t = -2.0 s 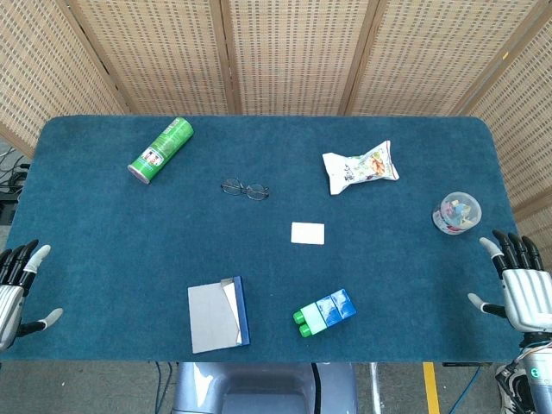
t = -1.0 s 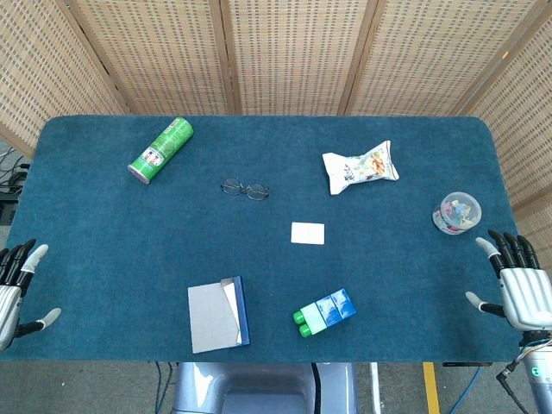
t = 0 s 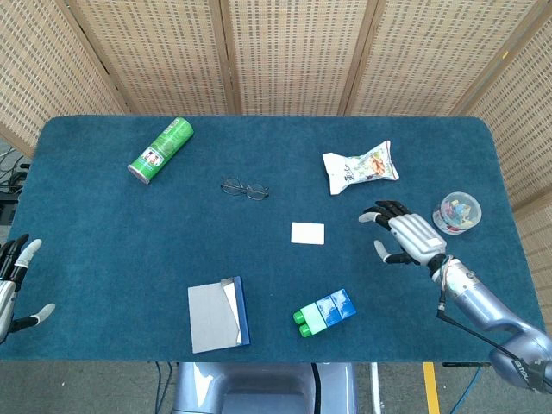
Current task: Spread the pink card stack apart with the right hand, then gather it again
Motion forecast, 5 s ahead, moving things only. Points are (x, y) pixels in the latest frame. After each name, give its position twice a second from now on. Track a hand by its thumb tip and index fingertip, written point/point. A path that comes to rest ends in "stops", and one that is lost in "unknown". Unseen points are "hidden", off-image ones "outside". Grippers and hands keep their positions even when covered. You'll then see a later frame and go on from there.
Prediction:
pink patterned card: (308, 233) (308, 233) (308, 233) (308, 233) (308, 233) (309, 233) (317, 232) (333, 232) (348, 232) (353, 233) (353, 233)
pink patterned card: (308, 233) (308, 233) (308, 233) (308, 233) (308, 233) (308, 233) (311, 233) (317, 232) stops
left robot hand: (53, 306)/(40, 241) (51, 305)/(38, 241) (47, 307)/(33, 242) (44, 308)/(29, 244) (42, 310)/(26, 246) (42, 310)/(26, 247) (45, 310)/(30, 246) (48, 310)/(34, 246) (50, 310)/(37, 246) (49, 310)/(35, 246) (46, 312)/(32, 247)
right robot hand: (376, 243)/(361, 219) (350, 243)/(333, 224) (333, 244)/(318, 227) (319, 248)/(304, 234) (314, 251)/(300, 237) (320, 251)/(308, 238) (333, 251)/(324, 238) (352, 252)/(341, 239) (366, 250)/(357, 237) (367, 248)/(358, 235) (359, 247)/(349, 235)

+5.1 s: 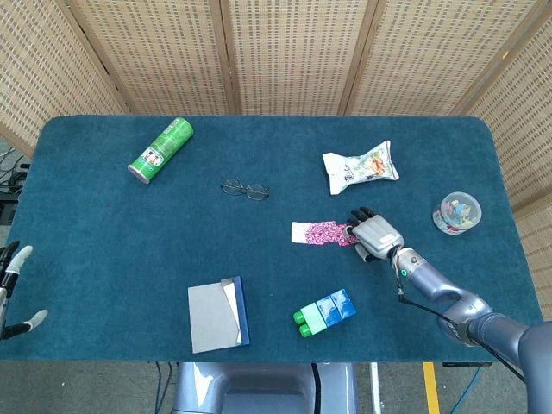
pink patterned card: (320, 232) (320, 232) (320, 232) (320, 232) (321, 234) (325, 243) (322, 251) (320, 256) (319, 257) (318, 260) (318, 263)
right robot hand: (357, 247)/(347, 235) (373, 241)/(363, 231) (368, 242)/(357, 231) (341, 243)/(330, 232) (338, 241)/(327, 230) (342, 249)/(331, 239) (343, 260)/(332, 249) (344, 268)/(331, 257) (338, 268)/(325, 257) (333, 272)/(319, 261) (330, 277)/(316, 262)

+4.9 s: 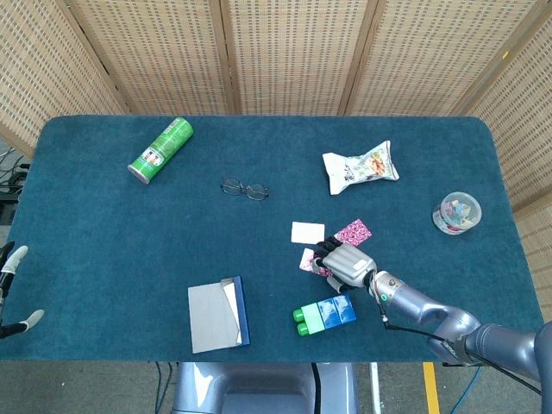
left robot hand: (42, 312)/(26, 248) (41, 313)/(24, 249) (37, 315)/(20, 250) (34, 316)/(16, 251) stops
right robot hand: (329, 279)/(315, 268) (335, 268)/(318, 239) (320, 254)/(310, 228) (316, 247)/(308, 223) (317, 246)/(310, 222) (319, 245)/(311, 221) (325, 239)/(317, 216) (323, 241)/(314, 218) stops

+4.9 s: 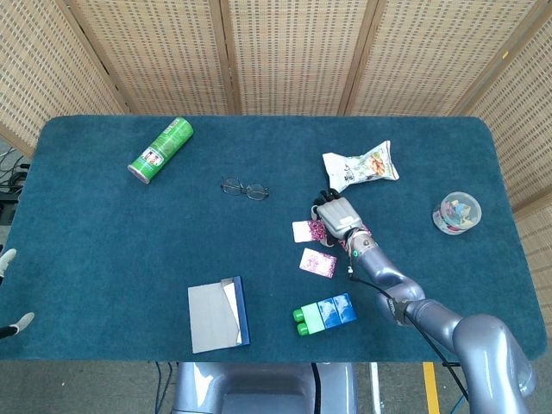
pink patterned card: (309, 231) (310, 231) (314, 229) (330, 227) (354, 234) stops
left robot hand: (33, 315)/(15, 251) (33, 315)/(15, 252) (33, 315)/(15, 252) (34, 315)/(16, 252) (34, 317)/(16, 253) (33, 318)/(14, 254) (31, 317)/(12, 253) (31, 317)/(12, 253) (29, 319)/(9, 254) (26, 320)/(5, 256) (25, 319)/(3, 256)
right robot hand: (323, 241)/(314, 219) (323, 241)/(315, 218) (326, 239)/(319, 216) (343, 236)/(337, 214) (367, 244)/(360, 222) (370, 246)/(363, 223) (366, 242)/(355, 217) (351, 259)/(337, 229) (335, 272)/(318, 240) (324, 277)/(306, 245) (330, 271)/(312, 239)

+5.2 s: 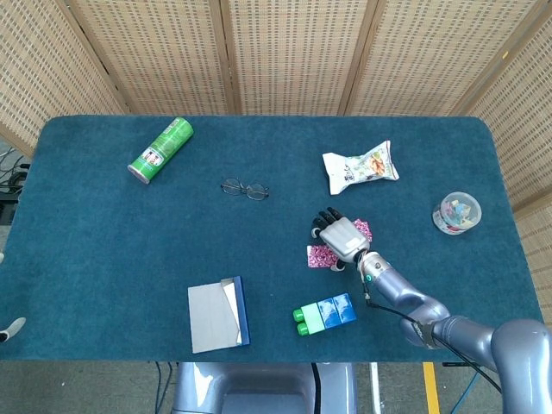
right robot hand: (332, 268)/(314, 236) (333, 264)/(313, 233) (336, 268)/(317, 237) (336, 268)/(321, 241) (336, 268)/(322, 242) (335, 265)/(322, 240) (335, 265)/(323, 240) (336, 266)/(325, 241) (336, 265)/(326, 241) (336, 265)/(326, 241) (338, 260)/(331, 240)

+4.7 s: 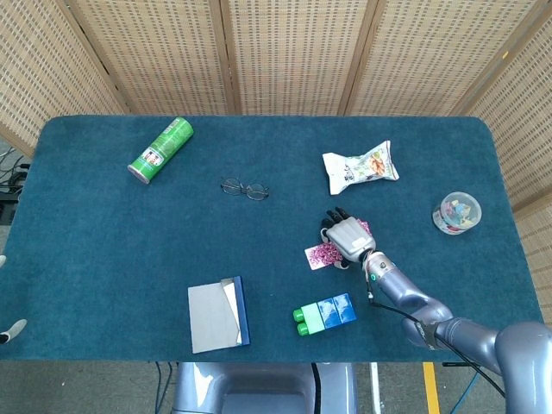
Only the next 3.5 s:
pink patterned card: (323, 255) (329, 251) (344, 240) (354, 235) stops
left robot hand: (25, 322)/(4, 258) (26, 321)/(5, 257) (23, 322)/(2, 259) (22, 323)/(1, 260) (22, 323)/(1, 260) (24, 321)/(3, 258) (29, 317)/(9, 253) (48, 316)/(34, 253)
right robot hand: (336, 264)/(326, 241) (339, 257)/(334, 239) (354, 247)/(349, 228) (366, 243)/(358, 222) (369, 242)/(357, 214) (372, 232)/(361, 199) (413, 229)/(411, 198) (467, 270)/(473, 238)

